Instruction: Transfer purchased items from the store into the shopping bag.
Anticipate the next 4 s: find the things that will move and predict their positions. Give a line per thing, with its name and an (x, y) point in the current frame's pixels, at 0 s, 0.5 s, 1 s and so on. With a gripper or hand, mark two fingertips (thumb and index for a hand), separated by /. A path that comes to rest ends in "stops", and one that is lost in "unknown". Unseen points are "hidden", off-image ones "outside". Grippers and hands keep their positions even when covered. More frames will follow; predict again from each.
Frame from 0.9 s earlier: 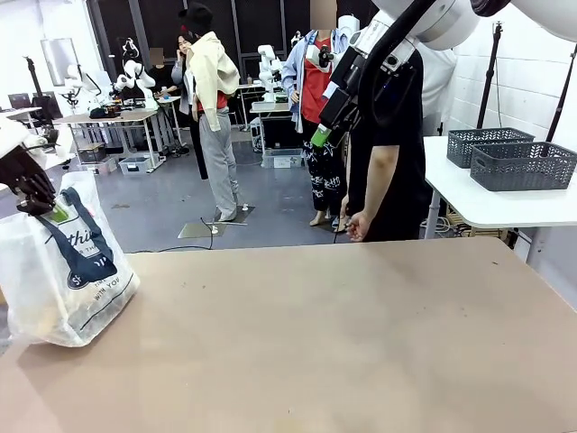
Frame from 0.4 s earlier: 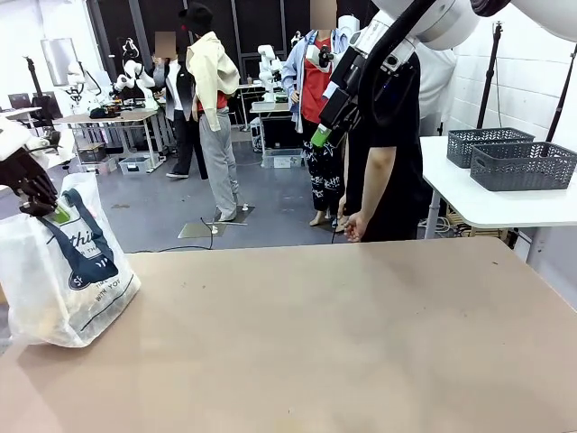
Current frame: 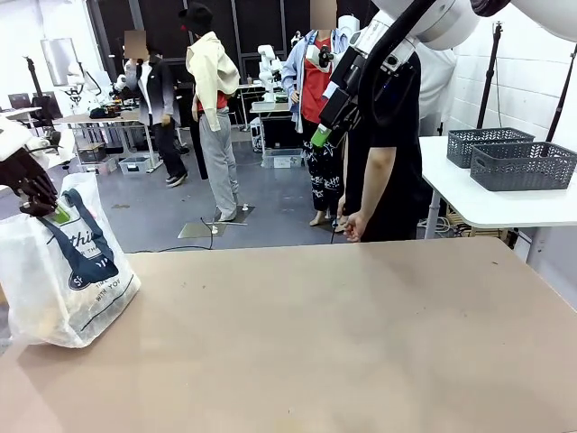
hand on the left: (338, 217)/(342, 222) (338, 217)/(342, 222) (338, 216)/(342, 220) (340, 213)/(344, 217) (338, 208)/(342, 213) (336, 206)/(340, 210) (335, 204)/(339, 208) stops
hand on the right: (343, 226)/(345, 232) (343, 226)/(344, 231) (343, 223)/(344, 229) (345, 221)/(347, 226) (341, 215)/(346, 219) (337, 212)/(343, 216) (336, 210)/(343, 214) stops
robot's left gripper: (64, 221)/(64, 221) (64, 222)/(65, 220) (64, 223)/(66, 207) (63, 219)/(67, 192) (58, 205)/(60, 178) (59, 190)/(67, 161) (72, 187)/(90, 157) (80, 181)/(87, 159) (84, 181)/(90, 161)

